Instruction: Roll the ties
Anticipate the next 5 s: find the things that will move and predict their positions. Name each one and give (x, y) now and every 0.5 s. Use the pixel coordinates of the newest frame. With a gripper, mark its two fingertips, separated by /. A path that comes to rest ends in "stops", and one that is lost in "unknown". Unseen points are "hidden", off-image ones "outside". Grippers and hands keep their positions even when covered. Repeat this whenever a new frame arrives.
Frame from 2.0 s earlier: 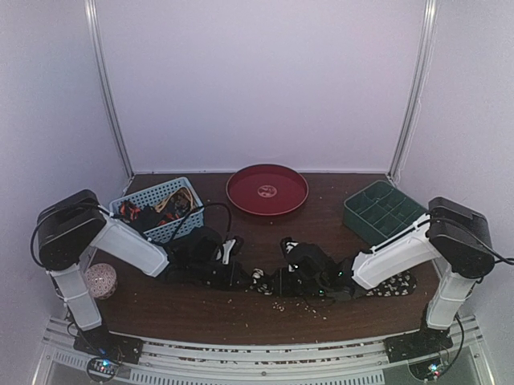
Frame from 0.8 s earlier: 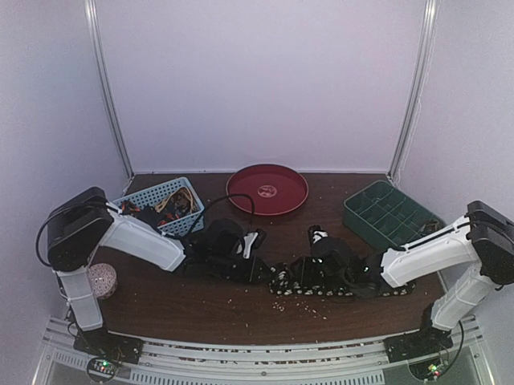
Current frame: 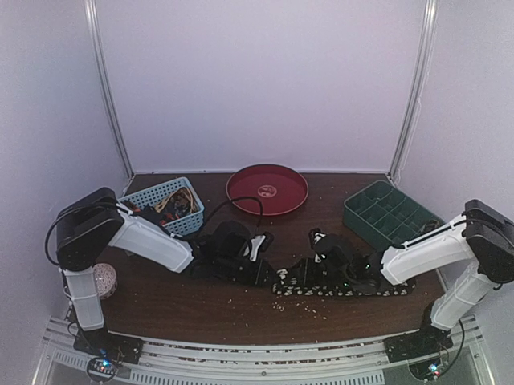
black tie with white pattern: (343, 286) (341, 286) (325, 289) stops
left gripper: (279, 278)/(279, 275) (269, 279)/(269, 276) (259, 275)/(261, 271) (263, 287)/(271, 275) (266, 296)/(279, 277) (265, 295)/(278, 276) (267, 296)/(280, 278) (268, 296)/(280, 279) (264, 290)/(273, 276) (252, 267)/(254, 263) (257, 286)/(259, 283)
right gripper: (288, 274)/(288, 269) (288, 279)/(288, 275) (273, 282)/(273, 278) (274, 282)/(274, 278) (275, 282)/(275, 278) (275, 282)/(275, 278) (276, 282)/(276, 278) (277, 283)/(277, 279) stops

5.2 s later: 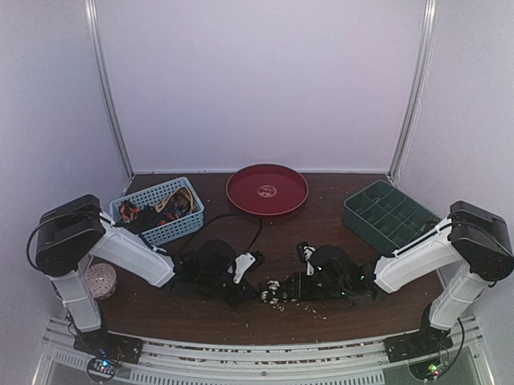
black tie with white pattern: (323, 290) (327, 290) (329, 290) (332, 290) (334, 289) (335, 289) (335, 289) (332, 290) stops
left gripper: (260, 296)/(262, 293) (270, 294)/(271, 291) (274, 291)/(276, 288) (280, 288)/(281, 285) (286, 285)/(288, 281) (291, 287)/(293, 281) (290, 287)/(292, 281) (283, 284)/(285, 280) (282, 289)/(287, 281) (283, 294)/(290, 282) (263, 272)/(264, 269)
right gripper: (279, 286)/(279, 282) (285, 287)/(285, 283) (288, 287)/(288, 282) (293, 286)/(293, 281) (305, 276)/(305, 271) (306, 275)/(306, 270) (304, 278)/(304, 273) (301, 283)/(301, 279) (300, 285)/(300, 281) stops

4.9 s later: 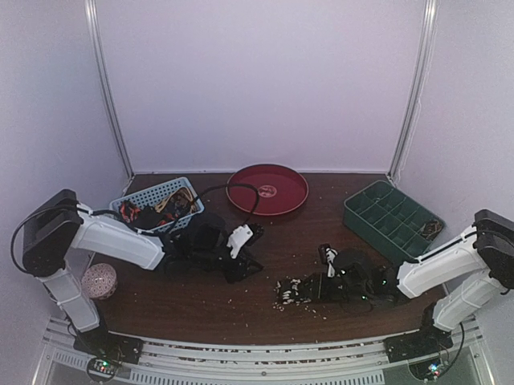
black tie with white pattern: (329, 291) (329, 292) (329, 292) (330, 292) (334, 291) (337, 290) (340, 290) (337, 290) (335, 290) (335, 290) (340, 289)
left gripper: (262, 269)/(263, 266) (266, 283)/(268, 280) (272, 290)/(274, 287) (280, 291)/(281, 288) (287, 287)/(288, 284) (294, 283)/(295, 279) (302, 279)/(302, 276) (291, 283)/(292, 280) (282, 291)/(282, 288) (292, 290)/(292, 287) (304, 285)/(304, 282)
right gripper: (300, 287)/(300, 283) (299, 289)/(299, 285) (299, 289)/(299, 285) (299, 289)/(299, 285) (304, 287)/(304, 283) (308, 278)/(308, 273) (313, 270)/(313, 265) (316, 277)/(316, 272) (313, 284)/(313, 280) (313, 285)/(313, 281) (318, 284)/(318, 280)

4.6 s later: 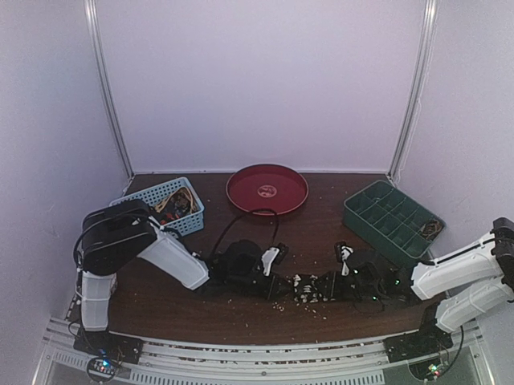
black tie with white pattern: (335, 290) (343, 289) (348, 288) (353, 287) (354, 288) (355, 289) (355, 290) (355, 291) (355, 292) (351, 294) (342, 295)
left gripper: (296, 288)/(296, 285) (308, 284)/(308, 281) (316, 279)/(316, 276) (327, 272)/(327, 269) (330, 275)/(330, 271) (332, 281)/(333, 277) (330, 293)/(338, 281) (337, 301)/(346, 284) (339, 301)/(349, 285) (337, 301)/(348, 286) (322, 303)/(335, 286)
right gripper: (313, 285)/(313, 281) (320, 283)/(320, 279) (327, 278)/(327, 273) (329, 264)/(330, 259) (330, 270)/(331, 265) (335, 276)/(335, 272) (336, 277)/(336, 273) (337, 277)/(337, 273) (338, 278)/(338, 274) (338, 280)/(338, 276) (332, 281)/(332, 276)

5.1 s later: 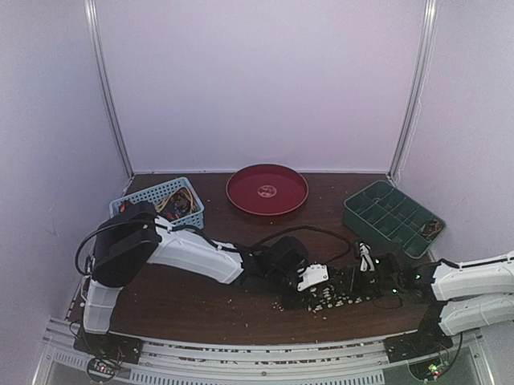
black tie with white pattern: (339, 295) (322, 290) (318, 290) (316, 291) (315, 291) (315, 291) (315, 291) (317, 289) (319, 287) (319, 286) (310, 288)
left gripper: (317, 304)/(332, 286) (295, 296)/(308, 278) (286, 297)/(299, 278) (274, 295)/(283, 281) (266, 287)/(268, 283) (270, 282)/(271, 279) (278, 286)/(280, 283) (285, 285)/(286, 282) (291, 282)/(292, 279) (292, 282)/(293, 279) (277, 289)/(277, 286)
right gripper: (330, 281)/(330, 276) (310, 279)/(310, 274) (302, 276)/(302, 271) (301, 278)/(301, 274) (299, 280)/(299, 276) (300, 283)/(300, 279) (303, 283)/(303, 279) (306, 281)/(306, 277) (312, 276)/(312, 272) (317, 269)/(317, 265) (305, 281)/(305, 277)

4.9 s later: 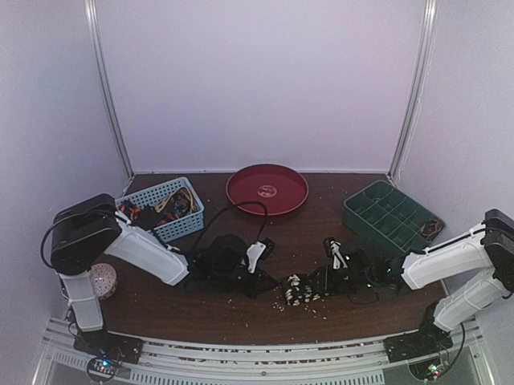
black tie with white pattern: (312, 288) (304, 290) (305, 290) (311, 287) (315, 285) (322, 283) (329, 281) (338, 280) stops
left gripper: (278, 285)/(279, 282) (272, 301)/(273, 298) (278, 298)/(279, 295) (287, 289)/(288, 286) (294, 284)/(295, 281) (302, 279)/(303, 276) (309, 276)/(310, 273) (318, 273)/(318, 270) (323, 271)/(324, 268) (322, 271)/(323, 267) (303, 263)/(304, 260)
right gripper: (307, 281)/(307, 277) (297, 283)/(297, 279) (297, 283)/(297, 279) (301, 281)/(301, 277) (308, 280)/(308, 275) (317, 275)/(317, 270) (323, 269)/(323, 264) (321, 262)/(322, 257) (326, 264)/(327, 259) (338, 269)/(338, 264) (338, 273)/(338, 269)

